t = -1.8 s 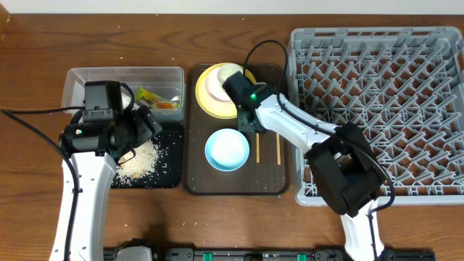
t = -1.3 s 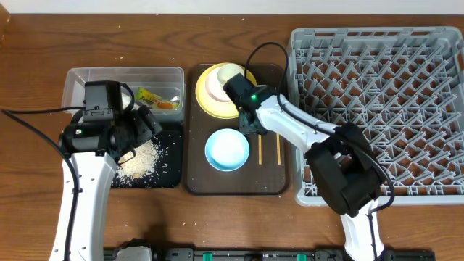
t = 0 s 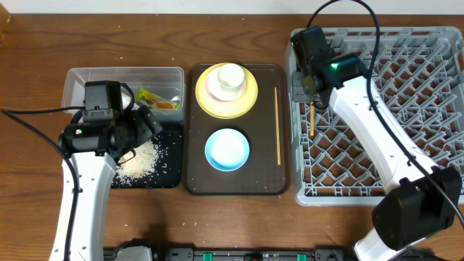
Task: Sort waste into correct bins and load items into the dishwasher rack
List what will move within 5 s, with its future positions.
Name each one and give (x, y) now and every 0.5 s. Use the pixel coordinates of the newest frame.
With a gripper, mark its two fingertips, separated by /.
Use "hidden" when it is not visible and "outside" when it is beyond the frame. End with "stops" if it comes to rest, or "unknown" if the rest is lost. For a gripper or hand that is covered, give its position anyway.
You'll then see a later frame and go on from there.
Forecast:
wooden chopstick: (312, 93) (308, 94) (306, 100) (306, 107) (306, 107) hidden (306, 107) stops
robot's right gripper: (312, 89)/(312, 89) (307, 91)/(307, 91) (304, 96)/(304, 96) (302, 101)/(315, 99) (264, 87)/(278, 86) (258, 104)/(264, 104) (266, 116)/(272, 116) (272, 125)/(279, 126) (273, 125)/(283, 126) (270, 124)/(280, 124) (268, 125)/(280, 125)

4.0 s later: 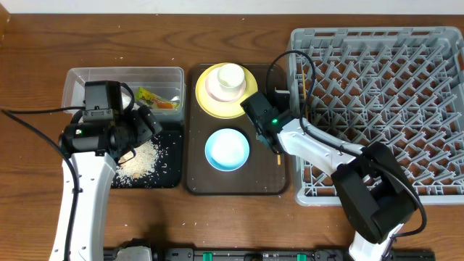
wooden chopstick: (277, 126) (277, 126) (277, 126) (277, 126) (273, 126) (270, 126) (270, 126) (274, 114) (281, 95) (316, 94) (311, 100)
robot's right gripper: (273, 125)/(283, 126) (270, 124)/(280, 124) (268, 125)/(280, 125) (270, 128)/(280, 128) (263, 127)/(271, 128) (266, 125)/(272, 126) (269, 125)/(270, 125) (269, 123)/(269, 123) (281, 96)/(281, 96) (315, 94)/(315, 94) (310, 100)/(310, 100)

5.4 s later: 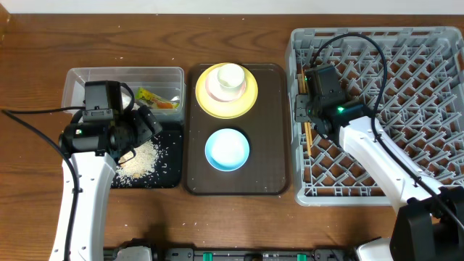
light blue bowl: (227, 149) (227, 149) (227, 149) (227, 149) (227, 149) (227, 149) (227, 149) (230, 146) (236, 140) stops
robot's right gripper: (302, 103)/(313, 103) (291, 96)/(301, 96) (282, 100)/(286, 100) (215, 136)/(215, 136) (207, 155)/(210, 153) (210, 163)/(215, 159) (210, 165)/(217, 160) (215, 166)/(222, 162) (223, 158)/(229, 155) (225, 158)/(230, 155) (223, 156)/(227, 152)

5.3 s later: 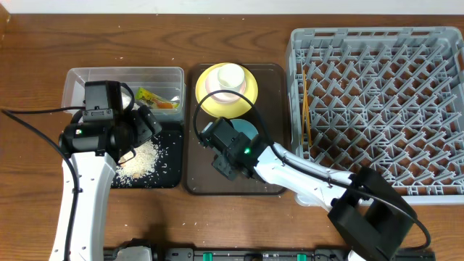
light blue bowl: (237, 140) (236, 138) (233, 131) (230, 125) (243, 109) (268, 85) (293, 61) (306, 50) (310, 53) (314, 55) (320, 57)
robot's right gripper: (223, 159)/(227, 154) (227, 165)/(232, 158) (231, 165)/(233, 162) (227, 161)/(227, 161) (264, 78)/(264, 78) (319, 33)/(319, 33) (310, 48)/(310, 48) (312, 55)/(312, 55) (321, 55)/(321, 55) (323, 55)/(323, 55) (342, 51)/(343, 53)

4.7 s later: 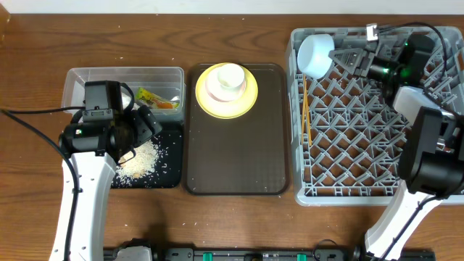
light blue bowl: (315, 56) (325, 58) (325, 59) (325, 59) (325, 59) (324, 59) (324, 59) (323, 60) stops
robot's right gripper: (331, 54)/(331, 54) (349, 50)/(350, 52) (350, 52)/(350, 54) (357, 65)/(358, 66) (337, 81)/(337, 81) (329, 88)/(329, 88) (329, 87)/(329, 87) (328, 81)/(329, 81) (328, 79)/(329, 79) (300, 80)/(302, 80) (245, 83)/(255, 77)

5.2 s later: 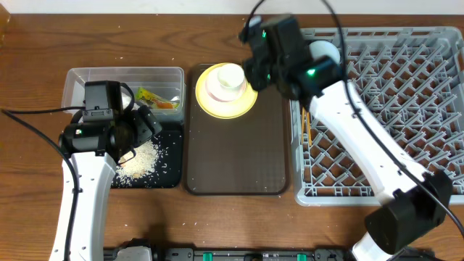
white cup: (231, 78) hidden hidden hidden hidden hidden (261, 92) (283, 91) (300, 93) (306, 92) (312, 87)
robot's right gripper: (243, 63)/(255, 57) (229, 56)/(244, 46) (216, 83)/(224, 76) (218, 84)/(225, 78) (223, 90)/(227, 86) (227, 90)/(227, 90) (235, 94)/(235, 94) (282, 86)/(282, 86) (299, 94)/(299, 94) (309, 101)/(311, 101) (313, 101)/(315, 101)

